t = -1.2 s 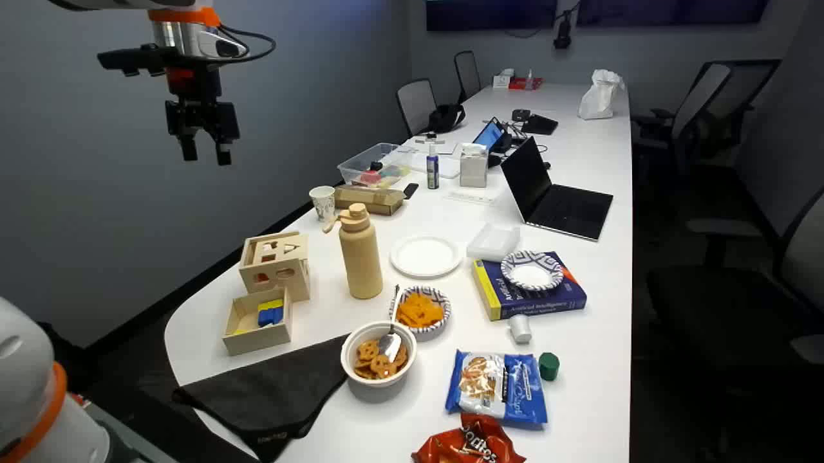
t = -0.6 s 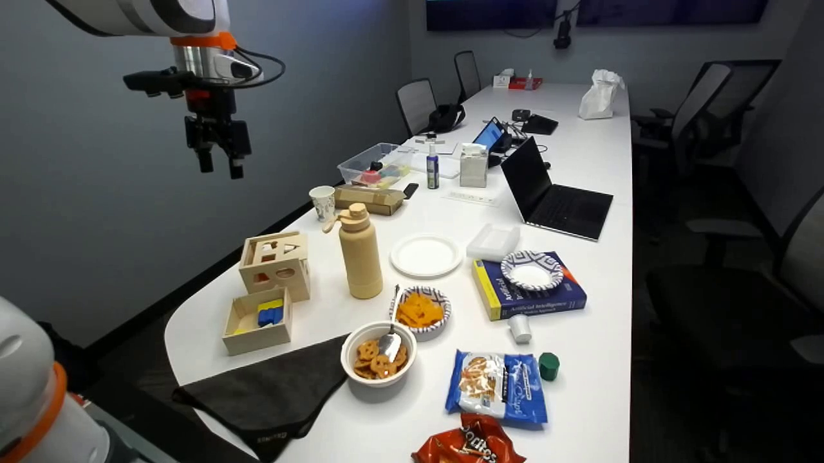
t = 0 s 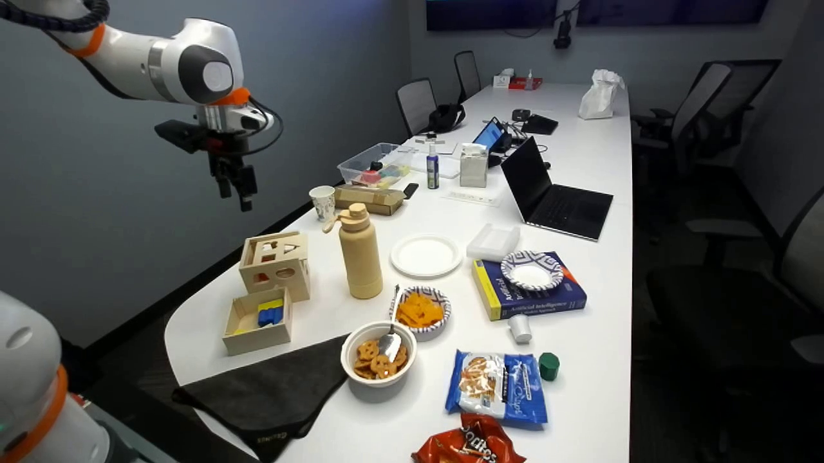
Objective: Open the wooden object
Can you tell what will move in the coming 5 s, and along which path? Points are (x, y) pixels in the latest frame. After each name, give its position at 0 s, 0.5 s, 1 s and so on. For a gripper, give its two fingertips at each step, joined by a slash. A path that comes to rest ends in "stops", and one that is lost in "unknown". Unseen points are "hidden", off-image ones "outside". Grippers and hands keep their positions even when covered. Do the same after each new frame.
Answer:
wooden lid with shape cutouts: (277, 250) (277, 250) (277, 250) (277, 250) (277, 250) (279, 249) (281, 249) (284, 248) (290, 247) (295, 246) (300, 246)
gripper: (249, 212)/(229, 200) (252, 239)/(240, 225) (260, 245)/(252, 232) (264, 252)/(259, 241) (269, 256)/(264, 247) (273, 257)/(269, 248) (275, 259)/(271, 251) (277, 258)/(274, 251) (280, 258)/(279, 250) (286, 258)/(286, 250) (290, 257)/(290, 249)

